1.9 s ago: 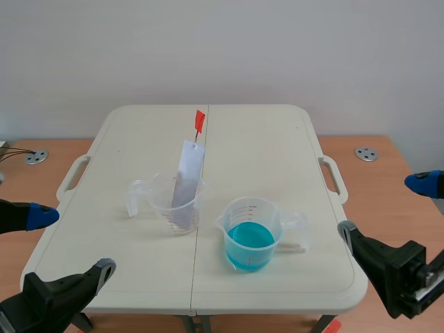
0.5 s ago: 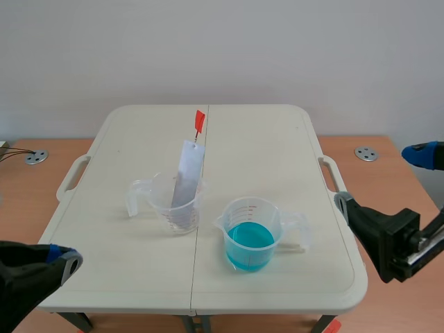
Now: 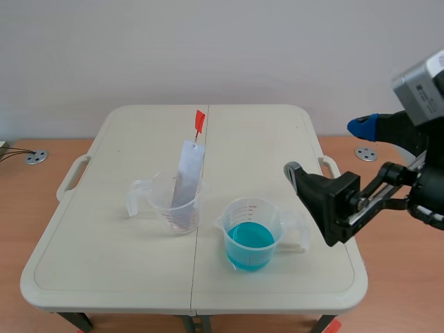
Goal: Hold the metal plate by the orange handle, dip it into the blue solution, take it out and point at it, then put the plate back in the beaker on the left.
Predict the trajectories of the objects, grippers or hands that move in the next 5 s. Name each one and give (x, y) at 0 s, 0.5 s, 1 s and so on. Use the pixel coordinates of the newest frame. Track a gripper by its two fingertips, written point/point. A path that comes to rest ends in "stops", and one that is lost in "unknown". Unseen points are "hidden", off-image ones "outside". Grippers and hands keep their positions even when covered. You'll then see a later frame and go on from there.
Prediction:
metal plate with orange handle: (188, 178) (188, 178) (188, 178) (188, 178) (188, 178) (188, 178) (188, 178) (188, 178) (182, 178) (176, 178) (163, 166)
robot's right gripper: (300, 166)/(359, 131) (274, 145)/(327, 117) (235, 133)/(286, 113) (211, 127)/(259, 111) (182, 128)/(229, 112) (163, 126)/(211, 111) (168, 129)/(205, 118) (172, 129)/(200, 121) (183, 124)/(188, 123) (175, 126)/(176, 126) (155, 123)/(156, 122)

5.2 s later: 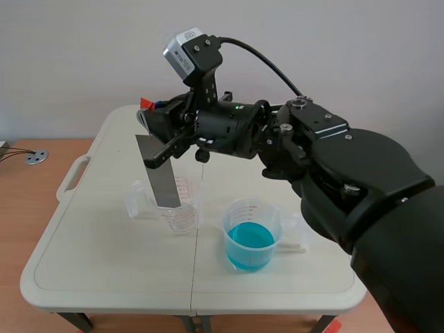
metal plate with orange handle: (157, 162) (144, 144) (156, 121) (192, 113) (225, 123) (259, 141) (266, 136) (266, 136) (266, 136) (266, 135) (267, 143)
robot's left gripper: outside outside outside outside (39, 263)/(39, 263) (110, 215)/(110, 215) (167, 202)/(167, 202) (209, 196)/(209, 196) (223, 190)/(223, 190) (199, 194)/(199, 194) (58, 181)/(58, 181)
robot's right gripper: (145, 114)/(146, 113) (129, 88)/(130, 87) (145, 51)/(147, 50) (179, 40)/(181, 39) (225, 48)/(227, 46) (265, 73)/(267, 72) (273, 67)/(274, 66) stops

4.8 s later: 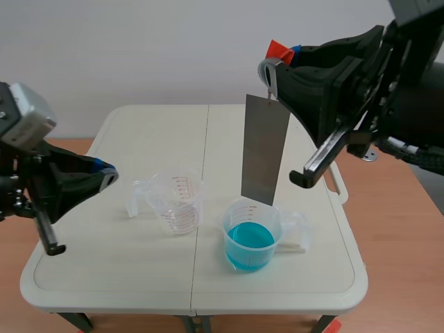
metal plate with orange handle: (266, 135) (269, 154) (270, 171) (267, 187) (264, 202) (262, 211) (262, 211) (262, 211) (262, 211) (262, 211) (261, 205)
robot's left gripper: (117, 174)/(117, 174) outside outside outside outside stops
robot's right gripper: (273, 66)/(274, 65) (275, 84)/(277, 83) (280, 109)/(281, 108) (268, 121)/(269, 120) (267, 156)/(268, 155) (269, 167)/(270, 166) stops

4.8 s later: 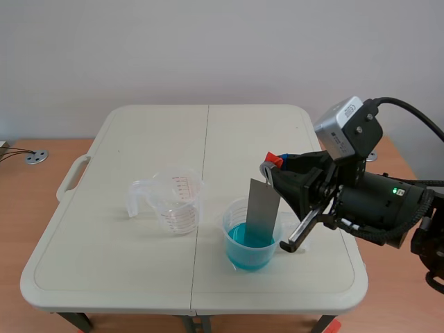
metal plate with orange handle: (262, 211) (260, 196) (257, 180) (252, 156) (248, 141) (250, 134) (257, 130) stops
robot's left gripper: outside outside outside outside (52, 229)/(52, 229) (124, 209)/(124, 209) (164, 200)/(164, 200) (189, 189)/(189, 189) (199, 187)/(199, 187) stops
robot's right gripper: (269, 167)/(270, 166) (267, 157)/(268, 156) (262, 130)/(263, 129) (255, 91)/(257, 90) (248, 75)/(249, 74) (261, 61)/(263, 60) stops

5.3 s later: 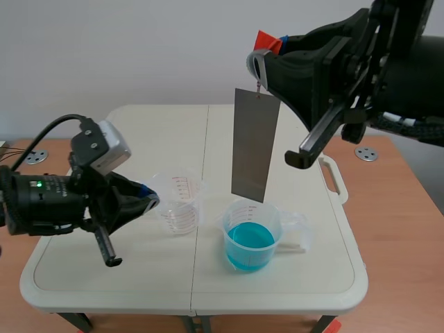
metal plate with orange handle: (255, 130) (255, 129) (255, 108) (227, 82) (204, 84) (183, 93) (167, 111) (167, 125) (170, 144) (165, 168) (171, 186)
robot's left gripper: (155, 199)/(155, 199) (27, 212)/(27, 212) outside outside outside outside outside outside stops
robot's right gripper: (261, 59)/(262, 58) (261, 59)/(262, 58) (260, 33)/(261, 31) outside (201, 14)/(203, 13) (175, 18)/(177, 17) (156, 43)/(158, 42) (154, 66)/(155, 65) (162, 87)/(163, 87) (159, 113)/(160, 112) (163, 142)/(164, 142)

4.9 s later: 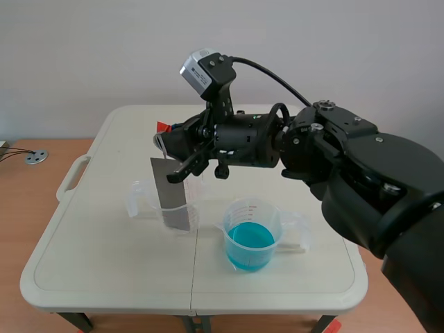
metal plate with orange handle: (171, 186) (171, 187) (177, 182) (182, 178) stops
robot's left gripper: outside outside outside outside outside outside/(27, 204) (47, 164)/(96, 201) (73, 140)/(122, 176) (78, 137)/(127, 177) stops
robot's right gripper: (162, 138)/(163, 137) (161, 146)/(162, 145) (164, 154)/(188, 137) (179, 137)/(222, 116) (216, 137)/(263, 108) (255, 168)/(306, 129) (276, 193)/(332, 150) (279, 199)/(337, 155) stops

